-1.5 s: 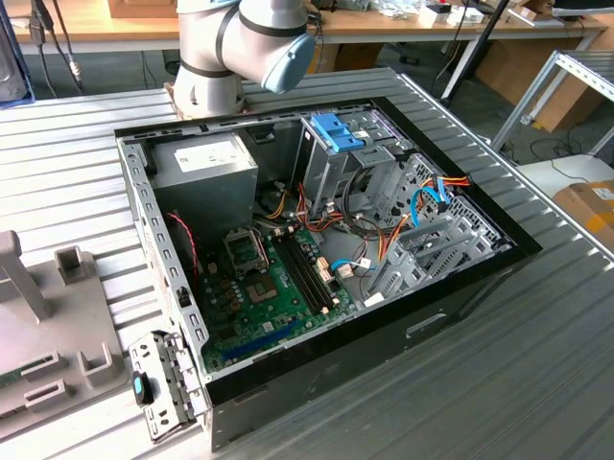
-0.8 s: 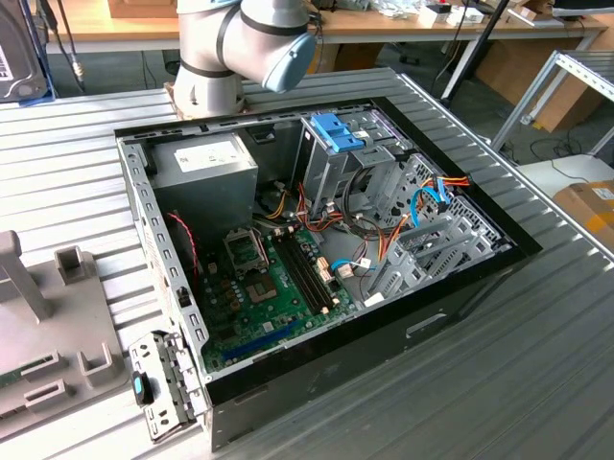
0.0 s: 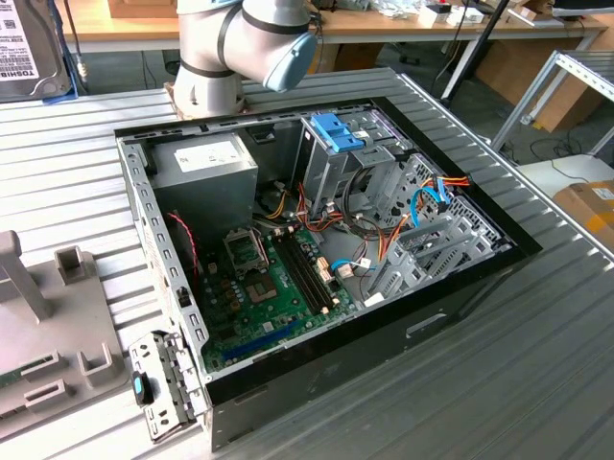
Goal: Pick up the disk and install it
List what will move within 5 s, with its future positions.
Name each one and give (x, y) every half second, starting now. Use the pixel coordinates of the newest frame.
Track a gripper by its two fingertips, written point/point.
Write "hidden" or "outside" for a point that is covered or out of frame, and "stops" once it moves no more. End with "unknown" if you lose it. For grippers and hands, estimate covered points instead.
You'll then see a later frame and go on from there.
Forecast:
hard disk in blue caddy: (23, 40) (29, 38) (35, 35) (40, 33) (56, 30) (71, 27) (74, 26) (78, 26) (81, 25) (90, 25) (101, 25)

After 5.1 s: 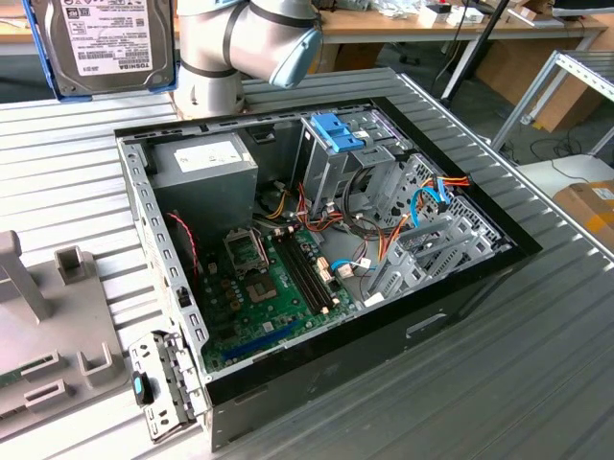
hard disk in blue caddy: (104, 25) (114, 26) (124, 28) (134, 29) (144, 31) (162, 39) (179, 47) (197, 55) (224, 60) (269, 57) (283, 57)
gripper: outside outside outside outside outside outside outside/(126, 5) outside/(148, 5) outside/(198, 4) outside/(258, 3) outside/(274, 3)

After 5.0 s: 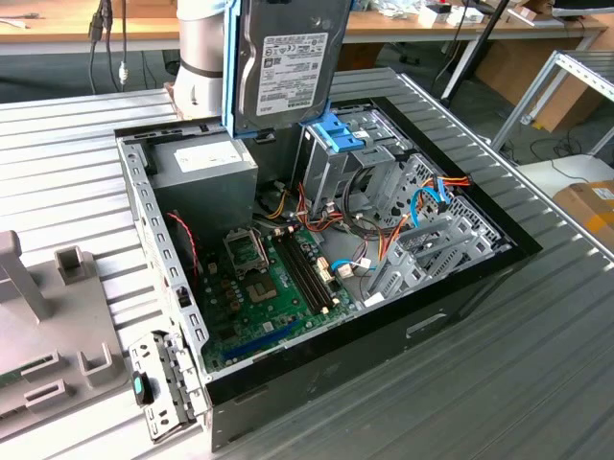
hard disk in blue caddy: (283, 57) (296, 68) (304, 76) (306, 79) (308, 82) (310, 86) (314, 90) (322, 96) (329, 97) (340, 97) (361, 98)
gripper: outside/(274, 3) outside/(288, 18) (277, 11)/(295, 30) (277, 17)/(294, 35) (277, 17)/(295, 36) (277, 17)/(295, 36) (288, 29)/(306, 48) (295, 37)/(315, 57) (298, 36)/(317, 57) (312, 36)/(332, 55) (337, 35)/(358, 54)

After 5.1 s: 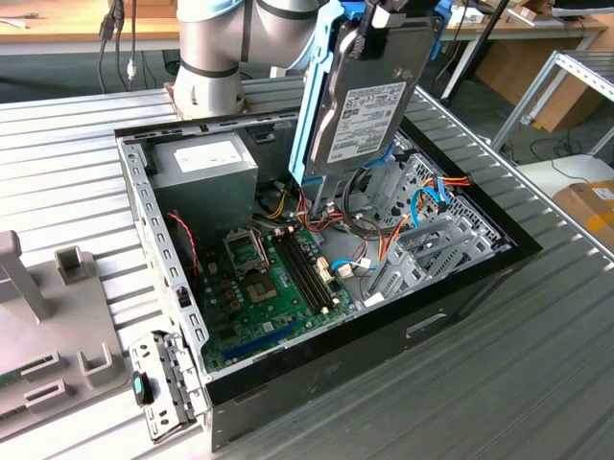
hard disk in blue caddy: (365, 98) (376, 102) (379, 104) (380, 108) (382, 115) (383, 121) (384, 125) (389, 125) (394, 125) stops
gripper: (340, 36)/(360, 55) (356, 45)/(378, 65) (359, 46)/(380, 66) (360, 51)/(381, 71) (361, 57)/(383, 78) (364, 66)/(385, 87) (365, 71)/(386, 92) (372, 71)/(393, 92) stops

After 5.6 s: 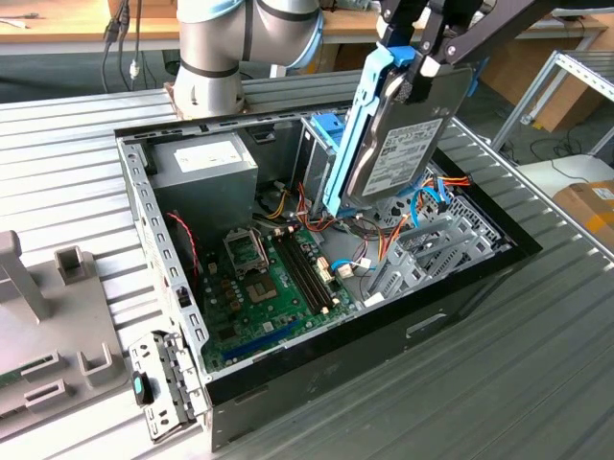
hard disk in blue caddy: (402, 130) (404, 132) (406, 134) (408, 136) (409, 137) (410, 138) (413, 142) (420, 145) (434, 145) (461, 140) (485, 136)
gripper: (384, 76)/(406, 97) (389, 81)/(411, 102) (390, 81)/(412, 103) (393, 85)/(416, 106) (394, 85)/(416, 106) (394, 86)/(417, 107) (400, 90)/(423, 113) (405, 95)/(429, 118) (426, 93)/(449, 115) (462, 88)/(486, 109) (489, 85)/(513, 104)

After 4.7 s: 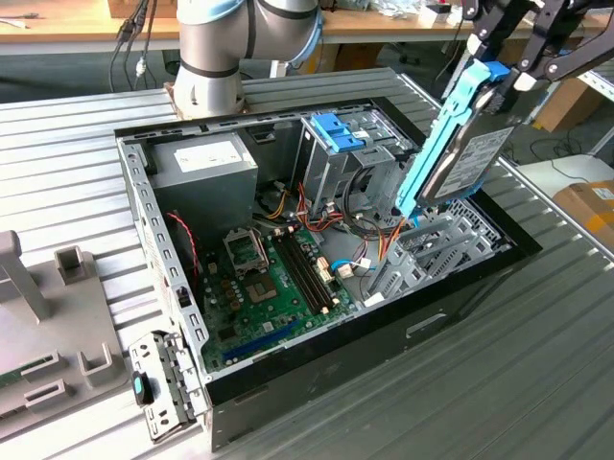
hard disk in blue caddy: (471, 138) (487, 137) (486, 143) (482, 152) (479, 162) (477, 166) (472, 167) (465, 164) (464, 164) (465, 166) (469, 173)
gripper: (472, 87)/(495, 107) (493, 85)/(516, 104) (492, 91)/(514, 110) (487, 102)/(508, 121) (484, 113)/(504, 132) (481, 125)/(501, 144) (477, 126)/(497, 144) (469, 124)/(488, 142) (464, 122)/(482, 140) (466, 124)/(485, 142) (472, 135)/(491, 153)

